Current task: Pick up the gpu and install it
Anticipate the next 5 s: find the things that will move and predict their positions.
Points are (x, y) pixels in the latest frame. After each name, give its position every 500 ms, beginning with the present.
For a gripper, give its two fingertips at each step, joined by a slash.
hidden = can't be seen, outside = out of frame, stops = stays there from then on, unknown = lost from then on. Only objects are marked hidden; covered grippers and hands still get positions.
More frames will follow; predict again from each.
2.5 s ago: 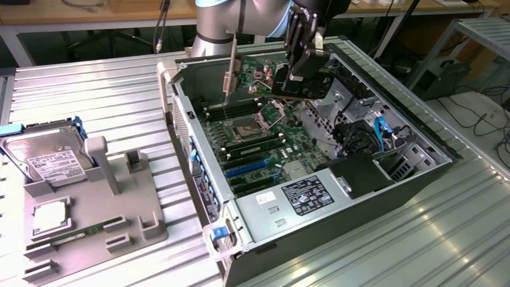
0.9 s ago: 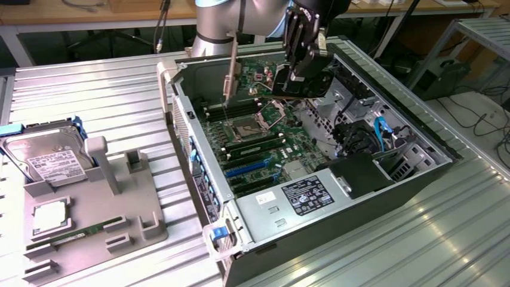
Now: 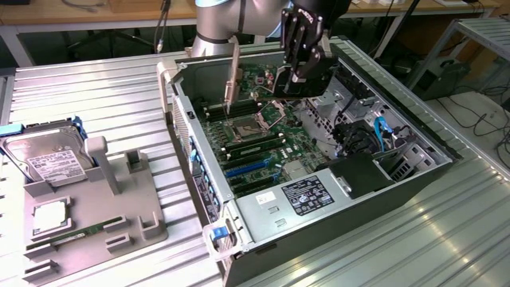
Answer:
green graphics card with black fan: (277, 81) (277, 82) (277, 84) (277, 85) (277, 86) (276, 88) (276, 89) (275, 92) (275, 94) (274, 97) (273, 100)
gripper: (287, 85)/(291, 93) (287, 86)/(291, 93) (286, 87)/(291, 94) (286, 87)/(291, 94) (286, 88)/(291, 95) (286, 88)/(291, 95) (285, 90)/(291, 97) (285, 92)/(290, 99) (284, 96)/(289, 103) (283, 101)/(289, 108) (284, 102)/(289, 109)

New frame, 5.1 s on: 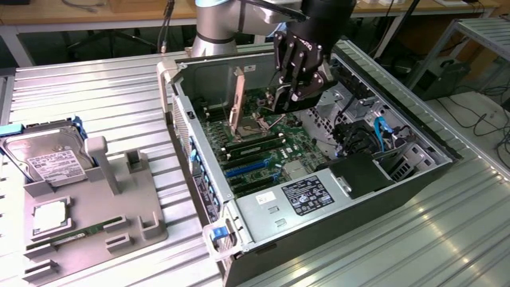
green graphics card with black fan: (273, 100) (271, 102) (269, 105) (267, 110) (266, 113) (265, 115) (264, 116) (264, 117) (262, 119) stops
gripper: (283, 101)/(288, 108) (281, 100)/(286, 107) (279, 104)/(284, 111) (278, 109)/(282, 116) (277, 112)/(282, 119) (277, 115)/(280, 122) (276, 116)/(280, 124) (274, 117)/(278, 125) stops

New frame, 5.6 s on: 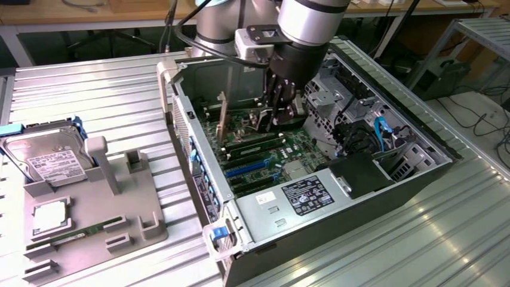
green graphics card with black fan: (259, 123) (258, 126) (258, 128) (257, 130) (256, 131) (255, 135) (255, 138) (254, 142) (253, 144) (253, 145) (252, 147)
gripper: (269, 122)/(272, 130) (268, 126)/(271, 133) (266, 129)/(269, 136) (264, 130)/(267, 137) (263, 130)/(267, 138) (262, 134)/(267, 141) (261, 138)/(265, 145) (259, 141)/(263, 148) (259, 143)/(263, 150) stops

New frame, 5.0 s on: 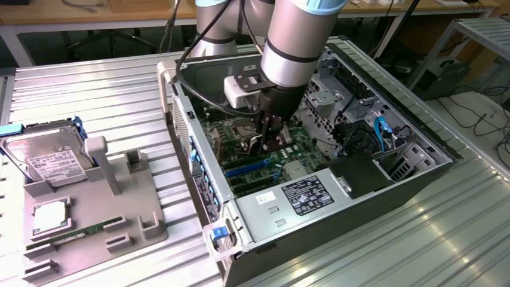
green graphics card with black fan: (252, 147) (251, 150) (250, 152) (249, 154) (248, 156) stops
gripper: (258, 145)/(262, 152) (257, 148)/(261, 154) (256, 150)/(260, 157) (255, 152)/(258, 159) (253, 153)/(257, 160) (252, 154)/(256, 161) stops

